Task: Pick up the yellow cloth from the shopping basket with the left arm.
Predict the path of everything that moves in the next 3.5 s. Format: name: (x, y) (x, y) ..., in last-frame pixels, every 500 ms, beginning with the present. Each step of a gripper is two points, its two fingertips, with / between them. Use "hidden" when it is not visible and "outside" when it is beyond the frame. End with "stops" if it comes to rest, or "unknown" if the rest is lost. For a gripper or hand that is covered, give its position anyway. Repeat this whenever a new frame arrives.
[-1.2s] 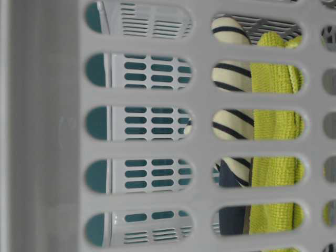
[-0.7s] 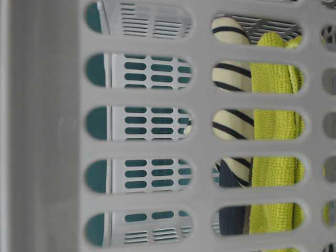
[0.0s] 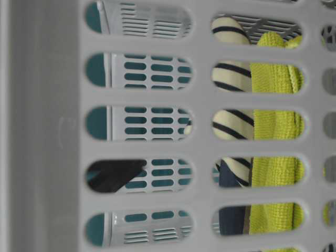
yellow cloth: (286, 144) (290, 140) (293, 135) (251, 162) hidden hidden hidden hidden
cream and navy striped slipper: (231, 131) (232, 132) (233, 134) (228, 139) (233, 139) stops
black robot gripper: (146, 162)/(143, 169) (217, 147)/(215, 158) (288, 132)/(286, 146) (258, 161)/(256, 170) outside outside outside outside

